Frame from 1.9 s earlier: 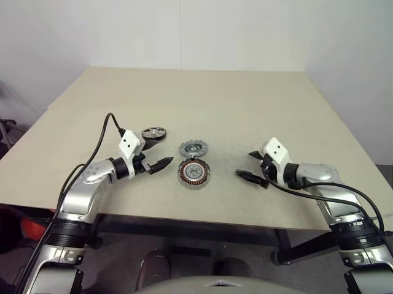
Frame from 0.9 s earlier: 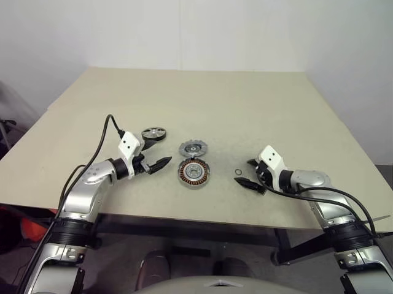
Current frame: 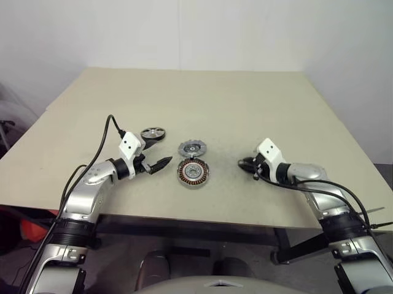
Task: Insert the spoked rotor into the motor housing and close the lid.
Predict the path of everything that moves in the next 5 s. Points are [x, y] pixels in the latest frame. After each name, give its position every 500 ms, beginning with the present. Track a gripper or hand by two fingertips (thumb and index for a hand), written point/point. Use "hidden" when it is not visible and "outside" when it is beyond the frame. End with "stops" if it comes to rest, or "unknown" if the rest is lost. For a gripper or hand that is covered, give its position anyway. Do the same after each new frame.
small metal ring washer: [241, 163] [249, 142] hidden [249, 142] [249, 142] hidden hidden hidden hidden hidden [249, 142]
motor housing with copper coils: [193, 173] [193, 173] [195, 173] [193, 173] [192, 173] [192, 173] [192, 172] [213, 159] [222, 157] stops
gray metal housing lid: [192, 148] [192, 148] [195, 148] [192, 148] [191, 148] [192, 148] [192, 148] [215, 138] [225, 136] [227, 138] [228, 138]
left gripper: [173, 157]/[159, 141] [176, 157]/[161, 142] [175, 159]/[161, 143] [176, 158]/[162, 142] [174, 162]/[160, 146] [174, 165]/[160, 150] [174, 168]/[160, 153] [175, 164]/[161, 149] [176, 162]/[161, 147] [173, 165]/[159, 150] [176, 159]/[161, 144]
right gripper: [238, 164]/[241, 160] [247, 144]/[249, 140] [232, 142]/[241, 129] [225, 186]/[220, 167] [209, 188]/[203, 166] [206, 184]/[199, 167] [204, 179]/[196, 168] [224, 168]/[218, 157] [232, 166]/[226, 155] [223, 174]/[211, 151] [241, 146]/[247, 127]

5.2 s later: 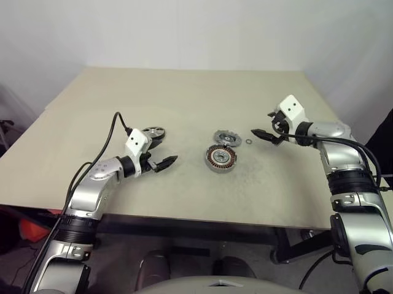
small metal ring washer: [249, 142] hidden [249, 142] [249, 142] [244, 142] [237, 142] [226, 149] [221, 154] stops
left gripper: [178, 156]/[163, 141] [176, 158]/[161, 143] [173, 164]/[158, 150] [171, 167]/[156, 152] [171, 166]/[156, 152] [171, 166]/[157, 151] stops
right gripper: [251, 130]/[267, 115] [244, 140]/[261, 130] [244, 145]/[260, 135] [243, 145]/[257, 135] [240, 143]/[249, 137] [237, 143]/[240, 138] [225, 149]/[227, 145] [221, 155]/[223, 150] [219, 157]/[222, 153] [218, 157]/[222, 152] [218, 156]/[223, 148]

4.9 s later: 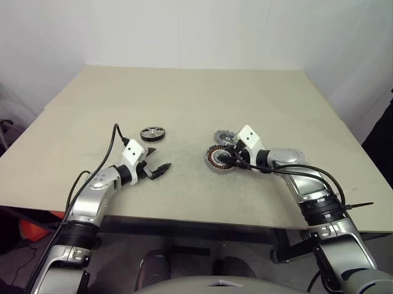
left gripper: [171, 163]/[156, 149] [171, 163]/[156, 148] [171, 163]/[155, 148] [170, 163]/[155, 149] [170, 163]/[155, 149] [170, 163]/[154, 149] [170, 162]/[154, 148] [170, 160]/[155, 147] [169, 157]/[152, 146] [159, 146]/[142, 146] [158, 133]/[149, 139]
right gripper: [217, 158]/[223, 149] [221, 148]/[223, 145] [219, 154]/[221, 151] [219, 149]/[221, 146] [218, 149]/[221, 146] [220, 143]/[222, 140] [220, 150]/[223, 147] [218, 148]/[220, 145] [217, 146]/[219, 144] [221, 147]/[224, 145] [224, 151]/[227, 149]

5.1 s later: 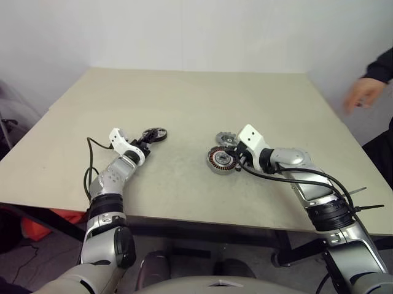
small metal ring washer: [222, 159] [222, 159] [222, 159] [222, 159] hidden [179, 156] stops
left gripper: [158, 130]/[151, 137] [157, 130]/[152, 137] [158, 131]/[152, 137] [160, 134]/[151, 141] [166, 141]/[151, 146] [177, 151]/[160, 147] [182, 156]/[165, 147] [186, 160]/[169, 150] [190, 164]/[173, 153] [188, 161]/[175, 153] [184, 158]/[177, 154]
right gripper: [225, 152]/[227, 149] [226, 150]/[228, 148] [235, 153]/[238, 150] [237, 155]/[240, 153] [236, 154]/[238, 151] [235, 153]/[237, 150] [237, 154]/[239, 151] [246, 155]/[248, 152] [254, 156]/[256, 153] [253, 154]/[255, 151] [252, 153]/[254, 150]
human hand: [365, 106]/[348, 113] [243, 130]/[233, 134] [231, 153]/[222, 159] [227, 154]/[218, 157] [211, 146]/[204, 145] [194, 151]/[183, 147] [200, 145]/[186, 140] outside outside outside outside

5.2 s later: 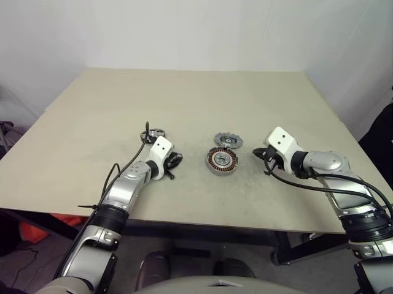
small metal ring washer: [179, 156] [192, 152] [207, 149] [218, 150] [224, 155] [229, 160] [230, 158] [230, 157] [230, 160] stops
gray metal housing lid: [228, 140] [229, 140] [229, 141] [231, 141] [234, 142] stops
left gripper: [183, 157]/[178, 154] [194, 154]/[190, 150] [208, 151]/[205, 146] [218, 152]/[216, 147] [226, 157]/[223, 152] [231, 161]/[228, 155] [231, 159]/[228, 154] [231, 158]/[228, 153] [232, 160]/[229, 153] [222, 142]/[218, 136] [204, 144]/[198, 139]
right gripper: [252, 152]/[254, 149] [257, 156]/[259, 153] [263, 161]/[266, 158] [267, 167]/[270, 164] [269, 170]/[272, 167] [271, 172]/[274, 169] [271, 171]/[274, 168] [271, 169]/[273, 166] [270, 169]/[273, 166] [257, 160]/[260, 157] [240, 154]/[242, 151]

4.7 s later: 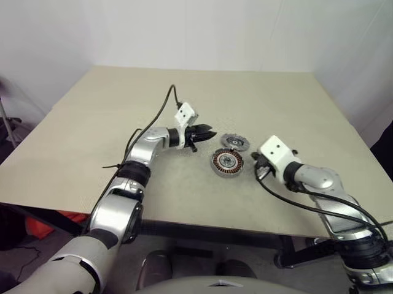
spoked rotor: hidden [159, 135] [158, 135] [158, 135] [158, 135] [158, 135] [158, 135] [157, 134] [158, 132] [160, 131] [184, 132]
left gripper: [217, 133]/[212, 127] [195, 151]/[189, 146] [187, 149]/[182, 146] [188, 149]/[182, 145] [189, 148]/[183, 144] [182, 146]/[176, 143] [173, 143]/[168, 142] [160, 140]/[156, 143] [156, 136]/[154, 140] [154, 130]/[154, 135] [176, 132]/[176, 136]
right gripper: [251, 156]/[253, 153] [233, 153]/[235, 151] [223, 158]/[226, 155] [224, 151]/[227, 148] [226, 159]/[228, 156] [232, 150]/[235, 147] [236, 146]/[239, 143] [240, 142]/[243, 138] [240, 139]/[242, 136] [239, 142]/[241, 138] [271, 148]/[274, 145]

